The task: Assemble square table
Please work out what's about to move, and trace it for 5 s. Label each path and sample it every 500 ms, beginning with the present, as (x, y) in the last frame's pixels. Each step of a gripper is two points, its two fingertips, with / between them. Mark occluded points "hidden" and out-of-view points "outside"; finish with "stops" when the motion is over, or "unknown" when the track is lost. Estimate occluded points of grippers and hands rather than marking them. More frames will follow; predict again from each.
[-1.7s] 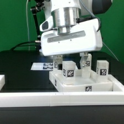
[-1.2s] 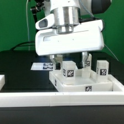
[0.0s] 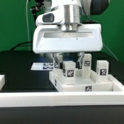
white table leg: (69, 73) (69, 73) (68, 73) (68, 72) (69, 72) (69, 73) (68, 73) (68, 73) (68, 73) (67, 73) (67, 73)
gripper: (60, 69)/(78, 68) (64, 69)/(74, 68) (63, 69)/(72, 68) (64, 68)/(70, 68) (66, 67)/(70, 68) (64, 68)/(72, 68) (60, 68)/(78, 68) (56, 68)/(79, 68) (56, 69)/(78, 68) (61, 69)/(71, 69) (63, 69)/(73, 69)

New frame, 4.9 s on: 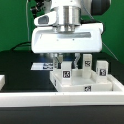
white table leg: (66, 73) (68, 73) (69, 73) stops
white square tabletop with attached legs: (79, 81) (80, 81) (81, 81) (81, 81) (81, 81) (81, 81) (81, 81) (81, 81) (81, 81) (81, 81) (83, 81)
gripper: (62, 69)/(72, 69) (64, 69)/(71, 69) (67, 68)/(71, 69) (69, 68)/(71, 68) (71, 68)/(73, 69) (66, 68)/(79, 68) (63, 69)/(82, 69) (60, 69)/(82, 69) (61, 69)/(80, 69) (66, 69)/(75, 70) (65, 69)/(74, 69)

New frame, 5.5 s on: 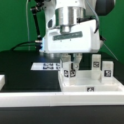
white table leg: (69, 73) (71, 73) (69, 72) (68, 73) (68, 73) (68, 73) (68, 73) (67, 73) (62, 73) (59, 73) (59, 73)
white square tabletop with attached legs: (86, 82) (87, 82) (86, 81) (86, 82) (85, 82) (85, 82) (85, 82) (85, 82) (82, 83) (79, 83) (79, 83)
gripper: (67, 69)/(74, 69) (71, 68)/(74, 69) (71, 68)/(71, 68) (71, 68)/(70, 69) (66, 68)/(75, 69) (63, 68)/(80, 69) (56, 68)/(78, 69) (61, 68)/(74, 69) (59, 68)/(68, 69) (54, 68)/(62, 69) (54, 59)/(72, 60)

